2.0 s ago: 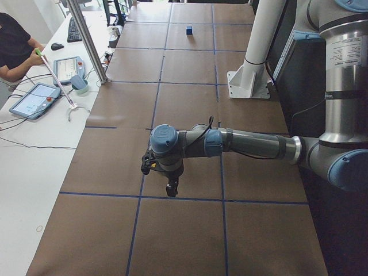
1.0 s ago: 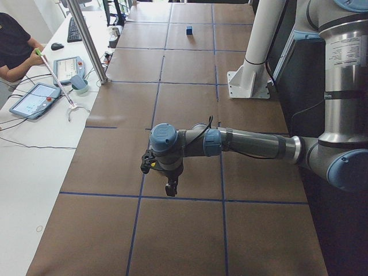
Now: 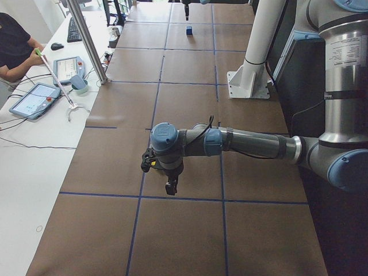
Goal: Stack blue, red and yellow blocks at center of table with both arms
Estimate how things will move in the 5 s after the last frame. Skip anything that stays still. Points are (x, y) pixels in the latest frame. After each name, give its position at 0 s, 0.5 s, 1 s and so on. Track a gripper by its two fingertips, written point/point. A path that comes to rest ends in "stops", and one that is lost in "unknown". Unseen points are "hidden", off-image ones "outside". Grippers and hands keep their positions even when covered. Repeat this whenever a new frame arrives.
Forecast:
blue block: (189, 30) (189, 30) (189, 30) (189, 31) (188, 33) (185, 50) (182, 68) (181, 77) (181, 80) stops
robot's left gripper: (175, 192)/(180, 172) (175, 191)/(180, 171) (174, 191)/(179, 171) (174, 190)/(179, 170) (173, 189)/(179, 169) (174, 188)/(179, 168) (174, 188)/(180, 168) (174, 187)/(180, 168) (174, 188)/(180, 168) (175, 188)/(180, 168) (174, 174)/(177, 155)
robot's right gripper: (187, 19)/(186, 15) (188, 27)/(187, 22) (189, 30)/(188, 25) (189, 32)/(188, 28) (187, 34)/(186, 31) (183, 52)/(183, 49) (179, 73)/(180, 69) (180, 80)/(181, 76) (179, 83)/(180, 79) (180, 84)/(181, 79) (176, 74)/(178, 67)

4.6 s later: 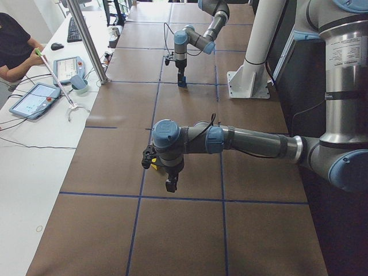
red block: hidden hidden hidden (181, 141) (181, 141) (181, 141) (179, 133) (177, 109) (175, 75) (177, 72) (179, 73)
robot's left gripper: (175, 188)/(180, 168) (174, 172)/(177, 153) (181, 153)/(178, 137) (183, 144)/(180, 130) (184, 146)/(181, 133) (182, 147)/(179, 134) (181, 142)/(179, 135) (173, 108)/(172, 101) (175, 79)/(174, 73) (176, 75)/(176, 69) (179, 78)/(180, 73)
robot's right gripper: (180, 84)/(182, 79) (176, 72)/(178, 65) (180, 50)/(181, 45) (181, 48)/(182, 43) (182, 49)/(183, 44) (182, 49)/(184, 45) (183, 49)/(184, 45) (182, 45)/(184, 40) (182, 38)/(183, 34) stops

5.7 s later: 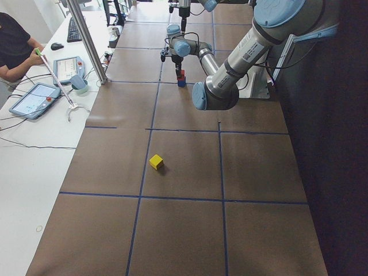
robot's left gripper: (180, 79)/(180, 74) (179, 79)/(181, 74) (180, 79)/(181, 74) (180, 79)/(181, 74) (180, 78)/(182, 70) (179, 73)/(181, 65) (168, 93)/(174, 84) (150, 132)/(161, 123) (145, 156)/(157, 145) (151, 162)/(162, 150) (152, 165)/(163, 153)

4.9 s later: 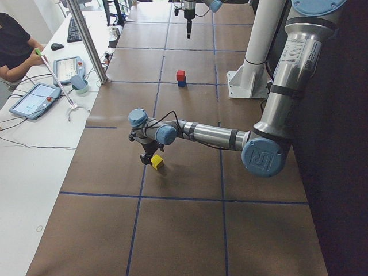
yellow block: (156, 162) (156, 162) (156, 162) (161, 142) (168, 112) (176, 81) (178, 75) (179, 71) stops
robot's left gripper: (152, 164)/(163, 152) (151, 167)/(162, 155) (153, 167)/(162, 156) (153, 159)/(159, 152) (162, 115)/(165, 107) (178, 79)/(179, 73) (185, 70)/(186, 65) (183, 68)/(184, 63) (181, 70)/(181, 65) stops

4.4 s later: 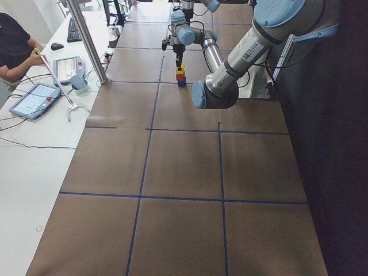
robot's left gripper: (180, 71)/(181, 66) (180, 71)/(181, 66) (180, 72)/(181, 66) (180, 72)/(181, 64) (177, 64)/(178, 55) (176, 81)/(179, 71) (171, 117)/(179, 106) (159, 156)/(170, 142) (164, 195)/(172, 174) (174, 203)/(179, 181) (176, 202)/(181, 180)
robot's right gripper: (186, 38)/(187, 33) (186, 38)/(187, 33) (186, 38)/(187, 33) (186, 38)/(187, 33) (186, 37)/(187, 32) (184, 29)/(185, 25) (186, 16)/(186, 12) (190, 7)/(187, 2) (192, 4)/outside stops

